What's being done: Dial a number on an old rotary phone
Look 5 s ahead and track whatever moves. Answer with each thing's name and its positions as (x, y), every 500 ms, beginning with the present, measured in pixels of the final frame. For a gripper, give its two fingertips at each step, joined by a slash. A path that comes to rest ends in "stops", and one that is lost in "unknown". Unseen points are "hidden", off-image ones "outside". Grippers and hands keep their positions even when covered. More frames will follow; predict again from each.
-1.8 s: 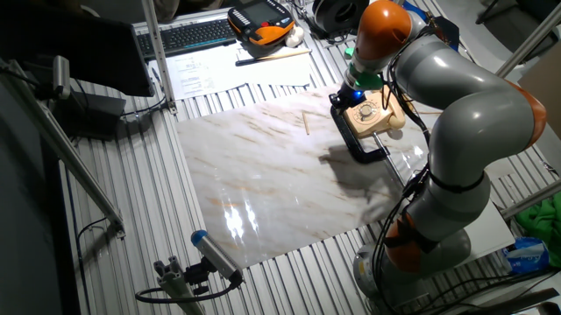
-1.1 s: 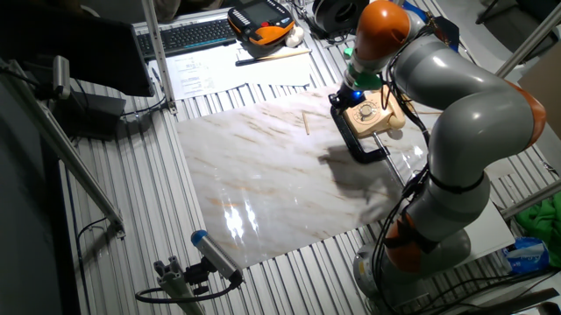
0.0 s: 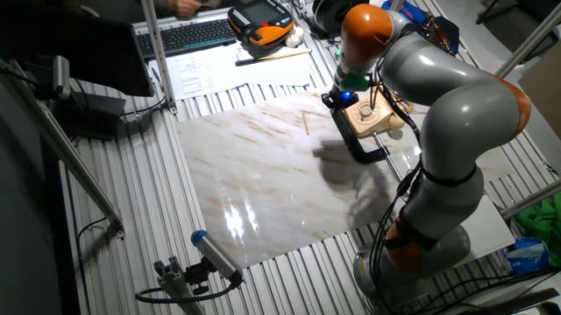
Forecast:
gripper: (333, 113)/(333, 113) (334, 109)/(334, 109) (334, 108)/(334, 108) (334, 109)/(334, 109) (334, 109)/(334, 109) (332, 109)/(334, 109) (330, 109)/(336, 109) (320, 110)/(328, 111) (311, 115)/(318, 115) (304, 121)/(311, 121) (302, 125)/(309, 125)

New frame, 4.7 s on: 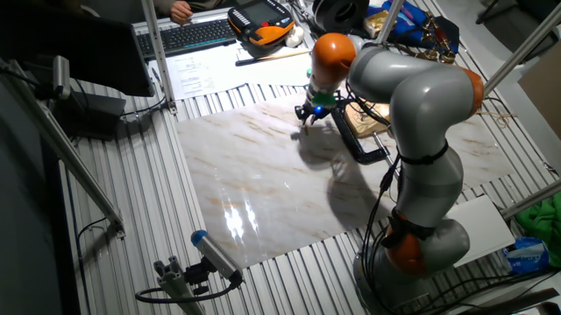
gripper: (303, 123)/(310, 123) (302, 127)/(309, 127) (302, 130)/(309, 130) stops

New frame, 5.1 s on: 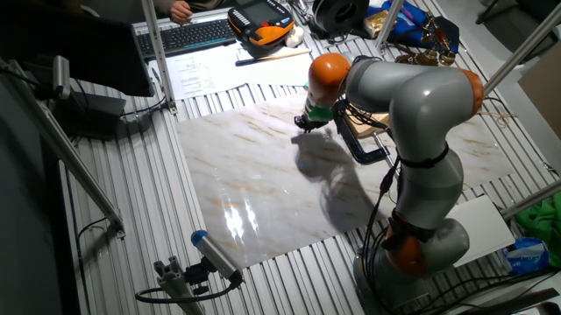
thin wooden stick: (307, 129) (310, 126) (315, 120) (322, 115) (324, 114) (323, 114) (323, 114) (323, 114) (327, 110) (333, 105) (344, 105)
gripper: (306, 130)/(308, 130) (308, 124)/(310, 124) (314, 120)/(316, 121) (320, 116)/(322, 117) (323, 113)/(325, 115) (323, 113)/(325, 115) (323, 113)/(324, 115) (323, 113)/(324, 115) (323, 112)/(325, 114) (332, 106)/(334, 107) (344, 103)/(346, 104)

